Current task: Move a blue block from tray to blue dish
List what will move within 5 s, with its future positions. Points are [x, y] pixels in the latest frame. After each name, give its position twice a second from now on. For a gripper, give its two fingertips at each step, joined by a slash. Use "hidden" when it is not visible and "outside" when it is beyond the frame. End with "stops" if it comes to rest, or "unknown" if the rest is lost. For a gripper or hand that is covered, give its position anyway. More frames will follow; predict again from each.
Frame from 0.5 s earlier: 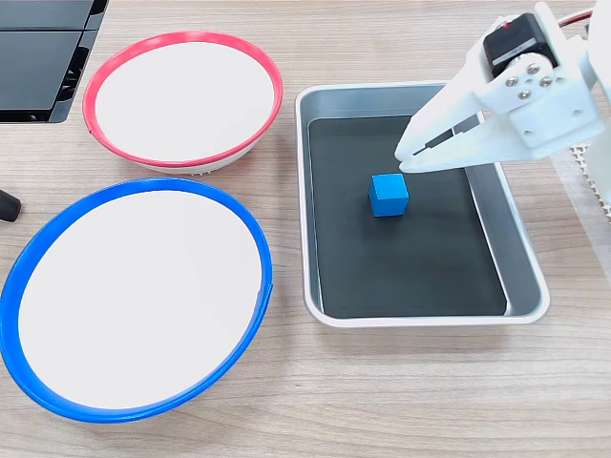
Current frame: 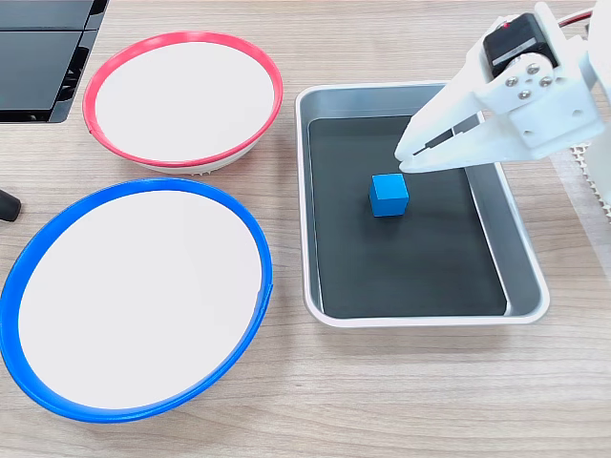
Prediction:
blue block: [389, 195] [389, 195] [389, 195] [389, 195] [389, 195] [389, 195] [380, 180] [318, 167] [149, 254] [137, 333] [137, 333]
white robot gripper: [398, 157]/[402, 169] [398, 158]/[402, 169] [398, 158]/[402, 170] [397, 158]/[401, 174] [389, 155]/[397, 197] [391, 165]/[412, 225] [384, 163]/[392, 195] [329, 154]/[325, 187] [160, 240]/[149, 278] [124, 303]/[118, 353] [124, 153]/[132, 169]

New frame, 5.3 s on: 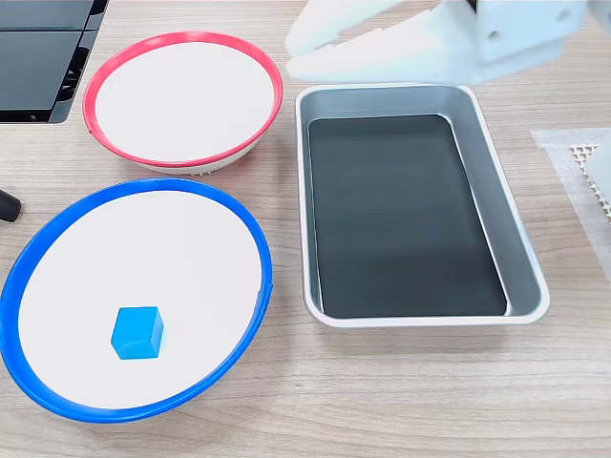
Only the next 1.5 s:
white robot gripper: [288, 49]/[289, 70] [373, 141]/[377, 155] [397, 162]/[401, 174] [399, 163]/[403, 175]

